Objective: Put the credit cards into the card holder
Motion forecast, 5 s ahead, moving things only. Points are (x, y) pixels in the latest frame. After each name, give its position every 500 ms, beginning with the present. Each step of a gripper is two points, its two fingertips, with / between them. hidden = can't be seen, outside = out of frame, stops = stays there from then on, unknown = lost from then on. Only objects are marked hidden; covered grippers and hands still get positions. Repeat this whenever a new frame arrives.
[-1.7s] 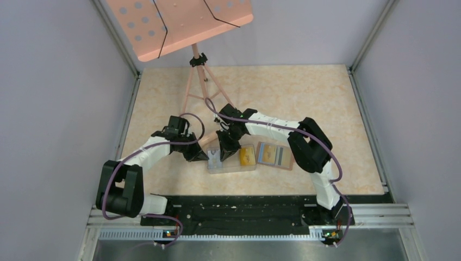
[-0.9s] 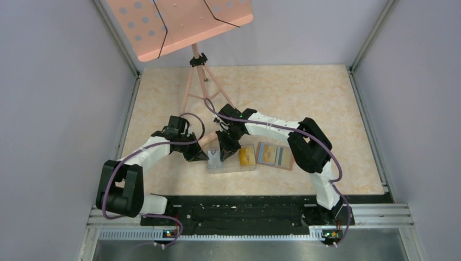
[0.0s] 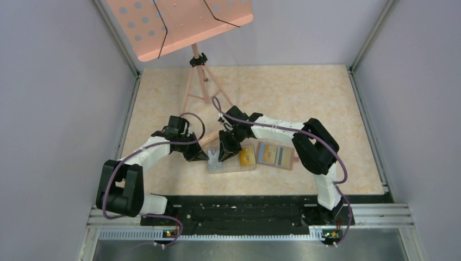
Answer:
silver credit card: (215, 158) (215, 158) (215, 158) (215, 158) (215, 158) (215, 158) (215, 157) (216, 154) (220, 148) (223, 143) (224, 144)
robot's left gripper: (208, 159)/(208, 159) (208, 159)/(208, 159) (208, 159)/(208, 159) (208, 159)/(208, 159) (208, 159)/(209, 158) (208, 159)/(208, 159) (208, 160)/(210, 158) (205, 157)/(209, 154) (211, 146)/(216, 142) (219, 145)/(221, 143) (221, 145)/(221, 145)
robot's right gripper: (219, 161)/(220, 161) (212, 156)/(213, 156) (214, 158)/(216, 158) (221, 159)/(227, 158) (217, 161)/(220, 161) (220, 161)/(220, 161) (219, 160)/(219, 160) (218, 156)/(218, 156) (227, 145)/(227, 145) (226, 143)/(226, 143) (227, 143)/(232, 146)

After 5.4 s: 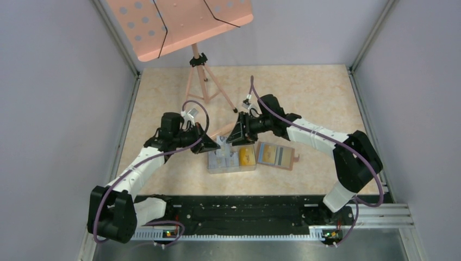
robot's left gripper: (220, 147)/(220, 147) (221, 144)/(221, 144) (221, 146)/(221, 146) (222, 147)/(222, 147) (223, 148)/(223, 148) (224, 149)/(224, 149) (225, 146)/(225, 146) (225, 149)/(225, 149) (225, 152)/(225, 152) stops
robot's right gripper: (226, 141)/(231, 144) (226, 142)/(231, 146) (229, 134)/(233, 137) (228, 134)/(232, 137) (229, 136)/(233, 139) (230, 139)/(233, 142) (231, 141)/(232, 142) (230, 141)/(230, 141) (229, 138)/(229, 138) (223, 143)/(224, 143) (226, 152)/(228, 154)

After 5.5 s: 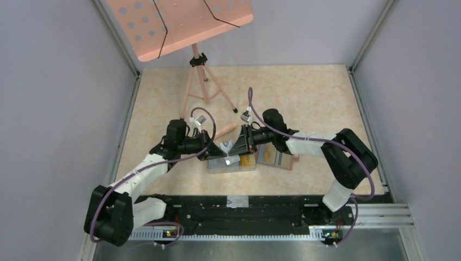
silver credit card: (229, 152) (237, 147) (268, 134) (273, 135) (272, 134) (271, 136) (272, 141) (273, 147) (273, 150) (273, 150) (277, 153)
robot's left gripper: (226, 154)/(226, 154) (226, 153)/(228, 151) (251, 141)/(256, 139) (266, 136)/(268, 134) (270, 131)/(271, 130) (270, 133)/(270, 133) (267, 138)/(267, 138) (274, 148)/(274, 148) (271, 147)/(271, 147) (273, 147)/(273, 147) (276, 151)/(276, 151)
robot's right gripper: (228, 153)/(230, 154) (233, 150)/(233, 150) (269, 137)/(269, 137) (272, 137)/(272, 137) (270, 136)/(270, 136) (270, 136)/(270, 136) (284, 140)/(290, 146) (295, 154)/(300, 159) (295, 157)/(299, 162) (295, 161)/(297, 163) (295, 162)/(295, 162)

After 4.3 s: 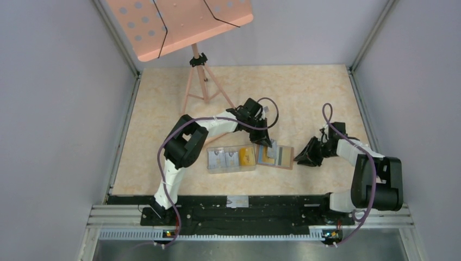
silver credit card: (272, 149) (277, 153) (277, 154) (277, 154) (276, 156) (275, 158) (275, 157) stops
robot's left gripper: (271, 146)/(271, 146) (277, 149)/(277, 149) (276, 151)/(276, 151) (276, 152)/(276, 152) (275, 153)/(275, 153) (275, 157)/(275, 157) (274, 154)/(274, 154) (274, 150)/(274, 150) (276, 149)/(276, 149) (271, 151)/(278, 150) (263, 148)/(275, 149)

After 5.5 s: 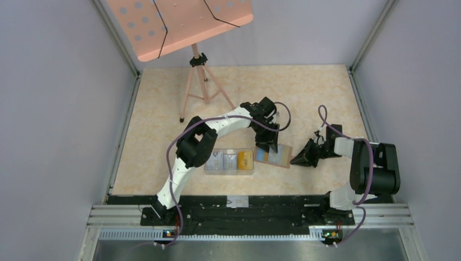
silver credit card: (275, 154) (279, 155) (281, 156) (282, 156) (281, 152) (283, 152) (288, 151) stops
robot's left gripper: (270, 152)/(277, 152) (277, 154)/(285, 154) (254, 135)/(269, 139) (239, 167)/(252, 167) (267, 147)/(277, 146) (260, 146)/(271, 146) (261, 150)/(270, 150) (269, 147)/(276, 147) (268, 150)/(275, 149) (277, 148)/(282, 148) (278, 147)/(278, 147)
robot's right gripper: (291, 162)/(291, 163) (291, 163)/(291, 163) (293, 164)/(293, 164) (288, 162)/(288, 162) (289, 154)/(289, 155) (295, 158)/(295, 158) (297, 157)/(299, 158) (298, 156)/(306, 160) (291, 154)/(291, 154) stops

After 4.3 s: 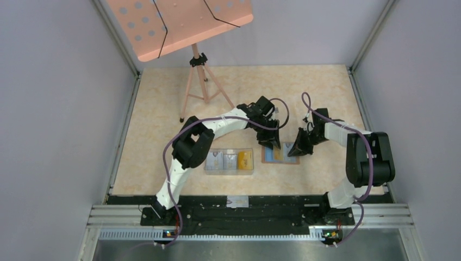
silver credit card: (290, 153) (290, 153) (291, 152) (299, 152) hidden hidden hidden hidden hidden hidden hidden
brown card holder: (280, 153) (281, 152) (282, 151) (290, 153) stops
robot's left gripper: (274, 149)/(280, 148) (280, 148)/(280, 148) (282, 148)/(285, 148) (296, 151)/(300, 150) (301, 147)/(306, 146) (274, 144)/(283, 145) (232, 177)/(241, 175) (223, 198)/(230, 194) (227, 196)/(233, 193) (223, 194)/(231, 191) (221, 202)/(227, 199)
robot's right gripper: (289, 155)/(289, 155) (288, 154)/(288, 155) (291, 145)/(292, 145) (302, 136)/(303, 137) (304, 136)/(305, 137) (291, 145)/(294, 146) (272, 167)/(278, 171) (265, 186)/(271, 191) (254, 187)/(259, 191) stops

